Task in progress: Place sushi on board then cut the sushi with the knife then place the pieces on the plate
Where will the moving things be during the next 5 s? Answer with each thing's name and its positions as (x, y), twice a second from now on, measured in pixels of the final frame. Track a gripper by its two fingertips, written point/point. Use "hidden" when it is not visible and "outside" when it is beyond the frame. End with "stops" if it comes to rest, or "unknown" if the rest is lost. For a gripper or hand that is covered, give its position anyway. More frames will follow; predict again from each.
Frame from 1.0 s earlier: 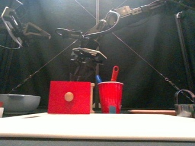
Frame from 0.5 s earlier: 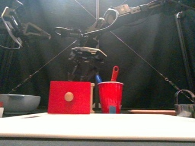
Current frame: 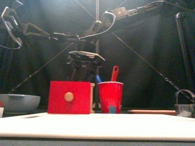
green toy sushi roll: hidden (72, 93) (78, 72) (91, 65) (99, 70) (107, 75) (112, 80) (111, 88) (111, 96) stops
robot's left gripper: (46, 35)/(46, 35) (46, 36)/(46, 36) (46, 37)/(46, 37) (46, 40)/(46, 40) (47, 41)/(47, 41) (47, 41)/(47, 41) (46, 43)/(46, 43) (46, 43)/(46, 43) (45, 45)/(45, 45) stops
robot's right gripper: (81, 84)/(70, 81) (79, 81)/(71, 79) (83, 61)/(77, 61) (95, 54)/(90, 53) (107, 52)/(103, 49) (112, 52)/(112, 47) (112, 65)/(114, 54) (112, 68)/(114, 55) (110, 72)/(113, 57) (109, 67)/(112, 57) (107, 62)/(111, 54)

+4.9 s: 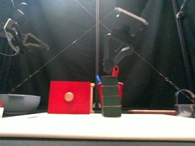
green toy sushi roll: (111, 97) (111, 97) (111, 98) (109, 105) (106, 109) stops
robot's left gripper: (45, 46)/(45, 46) (44, 47)/(44, 47) (44, 47)/(44, 47) (44, 47)/(44, 47) (45, 47)/(45, 47) (47, 47)/(47, 47) (50, 45)/(50, 45) (50, 45)/(50, 45) (49, 48)/(49, 48) (48, 51)/(48, 51) (47, 54)/(47, 54)
robot's right gripper: (106, 63)/(111, 54) (104, 80)/(108, 74) (107, 74)/(111, 71) (107, 65)/(112, 62) (120, 52)/(124, 53) (128, 45)/(130, 51) (130, 56)/(130, 59) (125, 60)/(123, 63) (117, 69)/(115, 70) (115, 72)/(113, 73) (116, 73)/(112, 74)

